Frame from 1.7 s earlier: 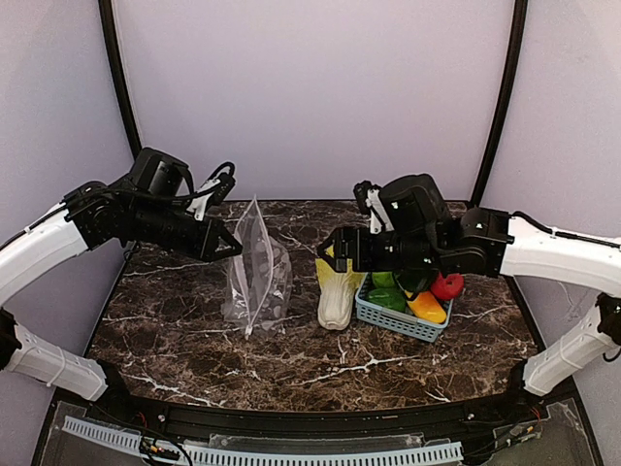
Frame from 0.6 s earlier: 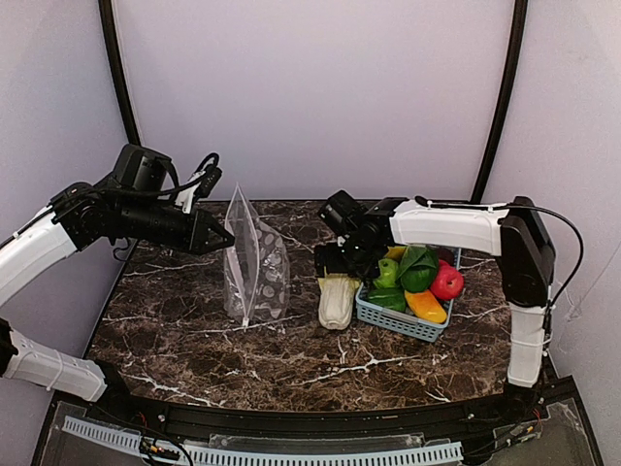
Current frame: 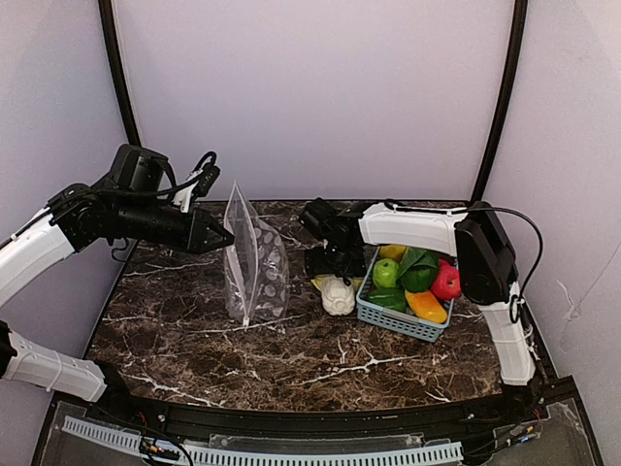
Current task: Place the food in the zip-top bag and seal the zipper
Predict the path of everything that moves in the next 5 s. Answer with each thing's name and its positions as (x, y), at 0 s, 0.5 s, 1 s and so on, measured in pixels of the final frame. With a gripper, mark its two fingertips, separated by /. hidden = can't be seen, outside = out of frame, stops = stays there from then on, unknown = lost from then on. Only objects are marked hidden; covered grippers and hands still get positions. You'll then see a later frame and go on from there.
napa cabbage: (337, 285) (334, 248) (331, 210) (310, 196) (289, 182) (275, 181) (271, 187) (287, 191) (288, 200) stops
clear zip-top bag: (255, 264) (254, 263) (253, 262) (268, 264) (283, 267) (290, 271) (280, 270) (259, 283) (245, 287) (252, 277) (263, 267)
left gripper: (234, 238)/(234, 242) (234, 237)/(234, 241) (235, 236)/(235, 240) (250, 230)/(250, 234) (265, 224)/(265, 228) (271, 222)/(271, 226) (266, 222)/(266, 226) (268, 218)/(268, 222) (267, 220)/(267, 224) (264, 223)/(264, 227) (261, 227)/(261, 231)
right gripper: (311, 277)/(350, 282) (319, 237)/(340, 235) (326, 198)/(330, 188) (306, 180)/(313, 180) (286, 162)/(296, 172) (270, 160)/(281, 175) (269, 167)/(280, 180) (286, 171)/(293, 185) (287, 180)/(295, 192) stops

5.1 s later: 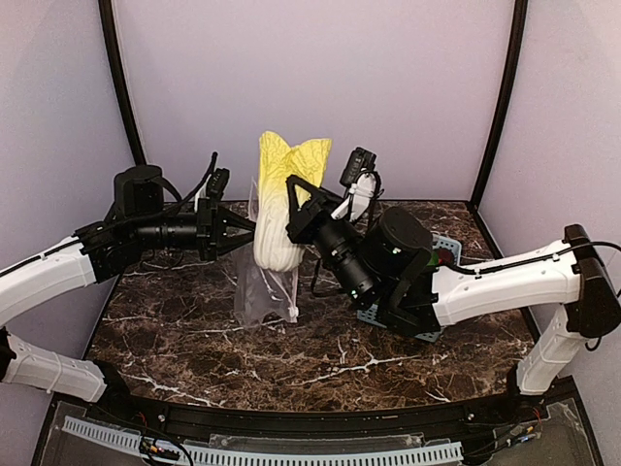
napa cabbage: (285, 201) (282, 208) (279, 215) (278, 238) (276, 248) (276, 232) (277, 211) (275, 218) (277, 206) (268, 224) (273, 247)
clear zip-top bag: (266, 264) (254, 267) (243, 271) (235, 291) (228, 302) (233, 290) (240, 274) (229, 278) (232, 277) (220, 279) (230, 305)
left gripper: (260, 228)/(260, 232) (260, 224)/(260, 228) (259, 219)/(259, 223) (256, 228)/(256, 231) (253, 237)/(253, 241) (250, 233)/(250, 237) (247, 227)/(247, 230) (249, 218)/(249, 222) (247, 216)/(247, 220) (245, 211)/(245, 215) (249, 227)/(249, 230)
right gripper: (289, 179)/(293, 194) (283, 187)/(291, 200) (278, 195)/(288, 206) (275, 221)/(286, 229) (273, 229)/(284, 237) (277, 213)/(286, 223) (282, 192)/(289, 204) (279, 201)/(286, 212) (285, 190)/(290, 202) (275, 209)/(281, 219) (275, 227)/(284, 237)

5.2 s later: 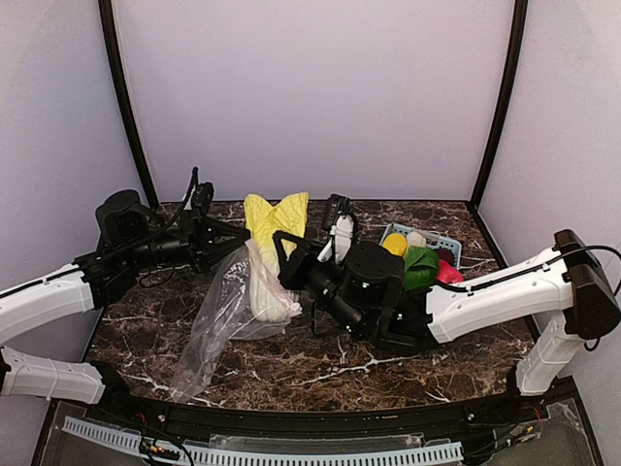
napa cabbage: (275, 254) (284, 253) (317, 210) (356, 239) (386, 270) (381, 269) (330, 306) (286, 341) (266, 373) (271, 362) (277, 356)
clear zip-top bag: (233, 314) (234, 332) (219, 342) (217, 341) (218, 337) (223, 329) (228, 323) (234, 317) (239, 312) (253, 285) (272, 270)
left gripper: (250, 232)/(250, 236) (253, 269)/(253, 273) (252, 295)/(252, 299) (252, 296)/(252, 300) (252, 293)/(252, 296) (250, 286)/(250, 290) (252, 281)/(252, 285) (254, 277)/(254, 281) (257, 277)/(257, 281) (244, 258)/(244, 262) (239, 269)/(238, 273)
right gripper: (275, 234)/(284, 243) (284, 232)/(292, 242) (317, 190)/(323, 202) (354, 232)/(364, 230) (379, 272)/(395, 259) (370, 258)/(387, 249) (349, 260)/(360, 253) (308, 276)/(314, 270) (255, 303)/(257, 289) (273, 305)/(275, 294) (290, 293)/(292, 281)

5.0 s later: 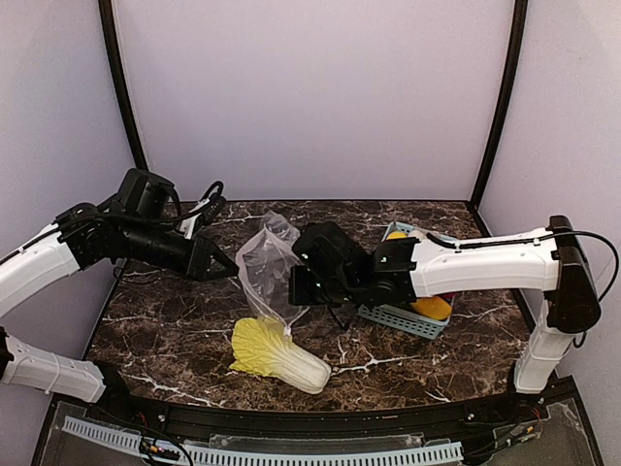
napa cabbage: (278, 356) (278, 354) (279, 351) (279, 350) (279, 350) (279, 350) (279, 350) (279, 350) (279, 350) (292, 339) (302, 311)
clear zip-top bag: (272, 270) (273, 263) (275, 256) (276, 259) (269, 258) (248, 248) (233, 250) (223, 255) (220, 261) (218, 267) (219, 275)
left gripper: (239, 269)/(238, 273) (248, 265)/(247, 269) (257, 262)/(257, 266) (256, 268)/(256, 272) (248, 265)/(248, 269) (233, 243)/(233, 247) (218, 241)/(218, 245) (208, 246)/(208, 250) (205, 253)/(205, 257) (205, 260)/(205, 263) (209, 269)/(209, 273)
right gripper: (290, 293)/(292, 281) (284, 287)/(286, 275) (278, 281)/(280, 269) (283, 286)/(285, 273) (288, 292)/(296, 279) (287, 296)/(313, 282) (295, 315)/(324, 315) (296, 347)/(327, 347) (290, 371)/(321, 357) (301, 364)/(325, 347) (313, 343)/(332, 325)

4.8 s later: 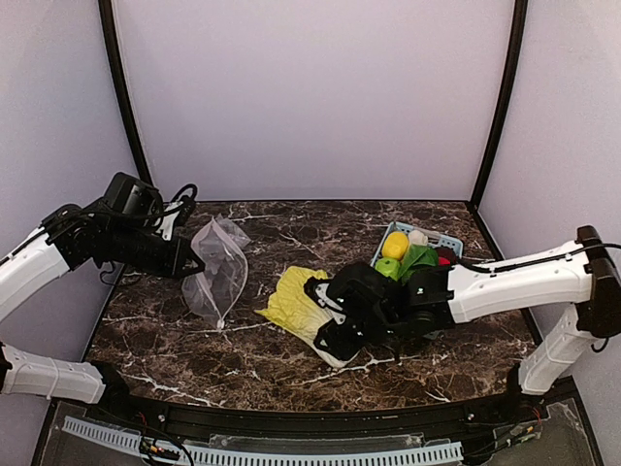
napa cabbage: (307, 315) (292, 304) (277, 294) (276, 295) (285, 293) (280, 310) (292, 283) (302, 228) (271, 232) (275, 240) (279, 250)
clear zip-top bag: (216, 270) (226, 285) (235, 300) (233, 309) (203, 324) (192, 327) (215, 318) (250, 308) (255, 315) (237, 322) (224, 323)
left gripper: (205, 265)/(205, 269) (217, 277)/(217, 281) (230, 289)/(230, 293) (236, 291)/(236, 295) (245, 290)/(245, 293) (248, 292)/(248, 296) (247, 296)/(247, 300) (250, 298)/(250, 301) (256, 285)/(256, 289) (261, 277)/(261, 281) (262, 272)/(262, 276)
right gripper: (317, 345)/(337, 327) (303, 338)/(323, 321) (288, 332)/(310, 315) (283, 326)/(305, 311) (288, 321)/(310, 305) (287, 342)/(311, 323) (299, 316)/(319, 302) (299, 267)/(313, 262) (262, 270)/(275, 271) (261, 273)/(275, 277) (262, 278)/(277, 283)

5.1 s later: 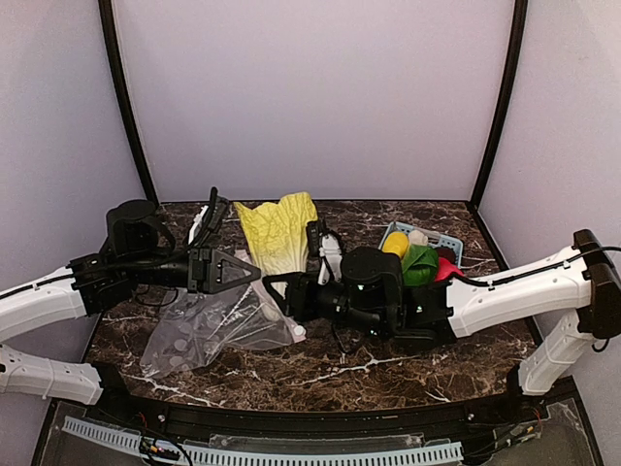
napa cabbage: (279, 252) (299, 246) (340, 201) (334, 193) (285, 210) (285, 215) (351, 181) (327, 192) (289, 210) (274, 242) (272, 250)
clear zip-top bag: (222, 320) (256, 322) (307, 286) (313, 296) (262, 316) (267, 311) (341, 286) (326, 306) (302, 308) (296, 315) (285, 311)
left gripper: (261, 272)/(261, 276) (273, 281)/(273, 285) (311, 257)/(311, 261) (304, 281)/(304, 285) (274, 282)/(274, 286) (278, 279)/(278, 283) (335, 258)/(335, 262) (316, 290)/(316, 294) (283, 289)/(283, 292) (270, 292)/(270, 296) (269, 294)/(269, 298)
right gripper: (263, 281)/(278, 284) (283, 276)/(296, 278) (322, 237)/(335, 239) (319, 231)/(333, 233) (275, 250)/(290, 251) (274, 253)/(289, 254) (334, 213)/(347, 218) (312, 228)/(328, 230) (277, 249)/(292, 251) (263, 278)/(279, 278) (265, 286)/(283, 283)

